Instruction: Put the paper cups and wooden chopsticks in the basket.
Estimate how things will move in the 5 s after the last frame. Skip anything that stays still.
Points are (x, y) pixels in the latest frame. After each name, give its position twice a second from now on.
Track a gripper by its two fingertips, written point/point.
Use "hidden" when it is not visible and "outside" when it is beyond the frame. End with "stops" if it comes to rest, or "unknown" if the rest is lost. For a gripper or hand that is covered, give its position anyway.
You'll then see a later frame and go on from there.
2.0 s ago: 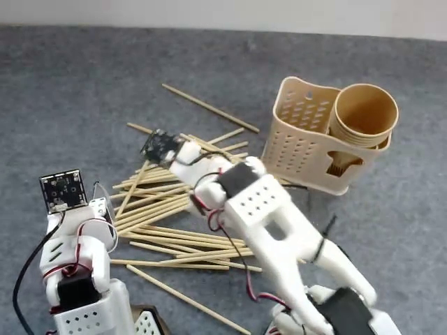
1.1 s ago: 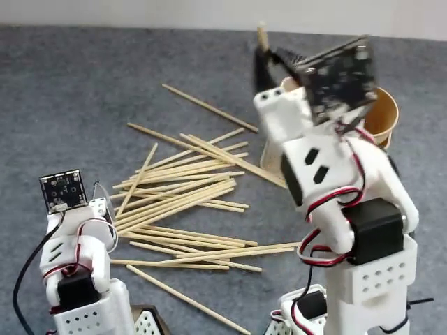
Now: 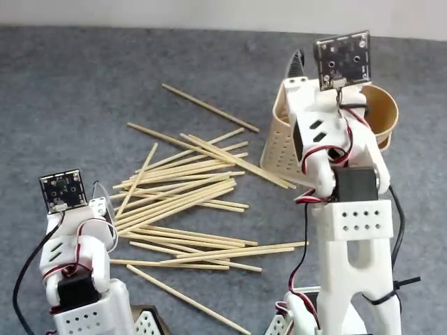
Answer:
wooden chopstick: (305, 94) (292, 105) (294, 123) (295, 135) stops
wooden chopstick: (196, 234) (196, 234) (196, 234) (196, 234) (196, 234) (196, 234) (195, 233) (191, 225) (192, 212) (194, 213) (197, 218)
wooden chopstick: (185, 237) (185, 237) (185, 237) (185, 237) (185, 237) (185, 237) (184, 236) (182, 227) (183, 211) (187, 211) (191, 214)
wooden chopstick: (177, 241) (177, 241) (177, 241) (177, 241) (177, 241) (177, 241) (177, 239) (180, 232) (183, 218) (184, 223) (185, 234)
wooden chopstick: (242, 250) (242, 250) (242, 250) (242, 250) (242, 250) (242, 250) (242, 250) (240, 249) (240, 236) (239, 240) (237, 252)
wooden chopstick: (227, 256) (227, 256) (227, 256) (227, 256) (227, 256) (227, 256) (227, 256) (226, 261) (231, 279) (235, 287) (236, 289)
wooden chopstick: (176, 211) (176, 211) (176, 211) (176, 211) (176, 211) (176, 211) (176, 210) (176, 207) (174, 195) stops
wooden chopstick: (175, 206) (175, 206) (175, 206) (175, 206) (175, 206) (175, 206) (176, 205) (175, 202) (174, 187) stops
wooden chopstick: (173, 200) (173, 200) (173, 200) (173, 200) (173, 200) (173, 200) (174, 199) (174, 196) (173, 179) (174, 172) (175, 170)
right gripper: (300, 50)/(318, 47) (281, 85)/(307, 81) (239, 145)/(259, 136) (207, 195)/(222, 183) (193, 226)/(206, 211) (191, 234)/(203, 218) (191, 233)/(200, 219) (194, 227)/(199, 218) (197, 218)/(200, 214) (199, 220)/(202, 216) (201, 225)/(205, 220)

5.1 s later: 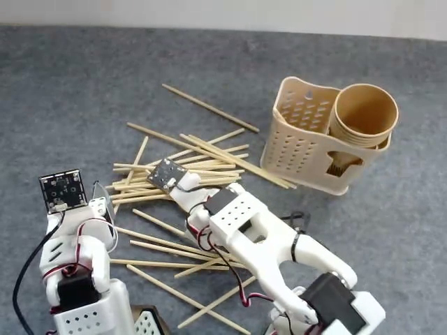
wooden chopstick: (197, 219) (198, 193) (198, 167) (199, 142) (253, 69) (294, 41) (298, 64) (291, 105) (284, 134) stops
wooden chopstick: (191, 215) (191, 187) (191, 159) (191, 131) (250, 61) (293, 34) (295, 56) (293, 99) (295, 133) stops
wooden chopstick: (186, 237) (187, 240) (188, 243) stops
wooden chopstick: (236, 254) (237, 260) (237, 267) (237, 273) stops
right gripper: (202, 225)/(205, 221) (205, 206)/(209, 202) (208, 187)/(213, 183) (212, 168)/(217, 165) (257, 103)/(265, 104) (289, 69)/(299, 71) (292, 83)/(304, 83) (290, 94)/(307, 92) (275, 113)/(296, 109) (234, 164)/(253, 155) (192, 226)/(204, 212)

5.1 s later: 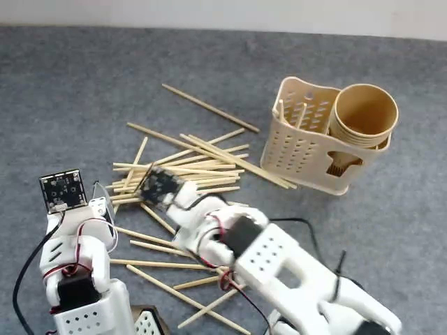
wooden chopstick: (189, 246) (186, 245) (184, 241) (190, 233) (196, 218) (203, 195) (215, 168) (247, 118) (289, 67) (305, 72) (301, 115)
wooden chopstick: (171, 244) (170, 243) (170, 238) (177, 226) (182, 209) (189, 182) (201, 148) (236, 91) (287, 39) (309, 57) (308, 117)
right gripper: (186, 234)/(198, 219) (181, 241)/(190, 228) (180, 241)/(185, 232) (188, 232)/(192, 227) (197, 221)/(201, 216) (207, 204)/(211, 199) (218, 178)/(225, 175) (246, 129)/(255, 129) (283, 75)/(294, 76) (298, 55)/(311, 55) (295, 57)/(311, 55)

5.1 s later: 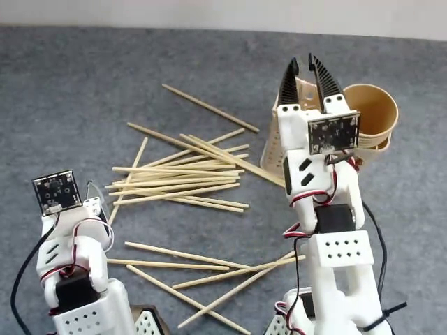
wooden chopstick: (300, 127) (293, 136) stops
wooden chopstick: (307, 133) (311, 142) stops
wooden chopstick: (190, 256) (190, 256) (190, 256) (190, 256) (190, 256) (190, 256) (202, 239) (227, 202) (254, 188) (282, 178) (325, 166)
wooden chopstick: (237, 273) (237, 273) (237, 273) (237, 273) (237, 273) (237, 273) (238, 286) (238, 279) stops
wooden chopstick: (237, 289) (237, 289) (237, 289) (237, 289) (237, 289) (237, 289) (241, 301) stops
left gripper: (78, 228)/(92, 225) (78, 228)/(92, 225) (78, 228)/(92, 225) (77, 228)/(91, 225) (77, 228)/(91, 225) (77, 228)/(91, 225) (78, 225)/(93, 222) (88, 206)/(108, 194) (117, 199)/(135, 201) (145, 236)/(161, 241) (186, 251)/(193, 267)
right gripper: (295, 58)/(311, 54) (267, 90)/(286, 84) (217, 161)/(231, 151) (193, 226)/(205, 214) (185, 253)/(193, 240) (185, 257)/(188, 251) (199, 239)/(202, 234) (226, 205)/(230, 202) (251, 188)/(258, 186) (278, 177)/(285, 177) (321, 166)/(327, 169)

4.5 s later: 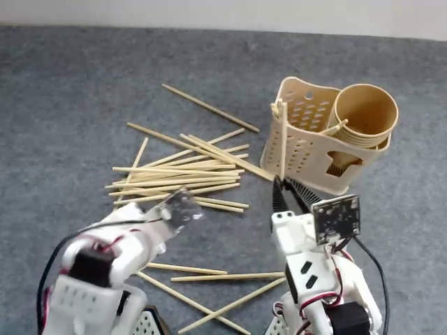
wooden chopstick: (282, 178) (325, 166) (328, 166) (328, 166) (332, 163) (350, 145) (368, 128) (342, 88) (316, 49) (318, 69) (319, 90)
wooden chopstick: (238, 276) (238, 276) (238, 274) (236, 255) (224, 221) (210, 191) (196, 162) (179, 154) (163, 147) (157, 116) (151, 85)
wooden chopstick: (164, 266) (164, 266) (165, 267) (165, 267) (151, 246) (143, 226) (136, 206) (128, 204) (120, 202) (118, 138) (117, 74)
left gripper: (145, 236)/(161, 241) (186, 251)/(193, 267) (207, 264)/(211, 278) (207, 259)/(209, 263) (188, 230)/(190, 235) (177, 208)/(180, 212) (166, 186)/(170, 190) (154, 179)/(158, 183) (142, 172)/(147, 175) (137, 126)/(144, 127) (133, 80)/(142, 78)
right gripper: (278, 177)/(285, 177) (321, 166)/(327, 169) (324, 165)/(330, 168) (324, 165)/(330, 168) (326, 162)/(333, 165) (334, 143)/(343, 150) (343, 125)/(354, 134) (328, 86)/(337, 92) (312, 47)/(320, 50) (285, 98)/(291, 99) (257, 149)/(263, 148)

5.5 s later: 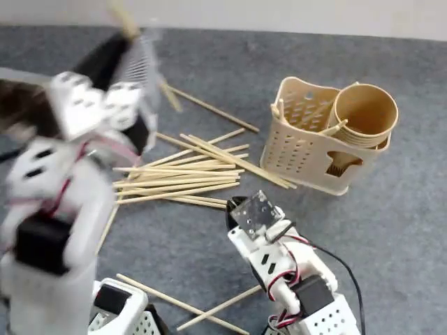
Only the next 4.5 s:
wooden chopstick: (145, 54) (194, 75) (243, 95) (292, 115) (291, 129) stops
wooden chopstick: (115, 10) (173, 46) (231, 82) (289, 117) (291, 131) stops
left gripper: (129, 33)/(140, 29) (186, 39)/(204, 38) (243, 44)/(268, 46) (300, 49)/(332, 54) (284, 59)/(317, 67) (194, 76)/(230, 84) (103, 102)/(140, 96) (24, 112)/(54, 92) (0, 117)/(27, 96) (1, 121)/(30, 99)
right gripper: (230, 200)/(235, 198) (227, 200)/(232, 198) (224, 200)/(229, 198) (221, 200)/(226, 198) (223, 199)/(228, 196) (230, 201)/(235, 198) (217, 246)/(221, 241) (201, 296)/(206, 283) (198, 320)/(200, 306) (197, 323)/(199, 313)

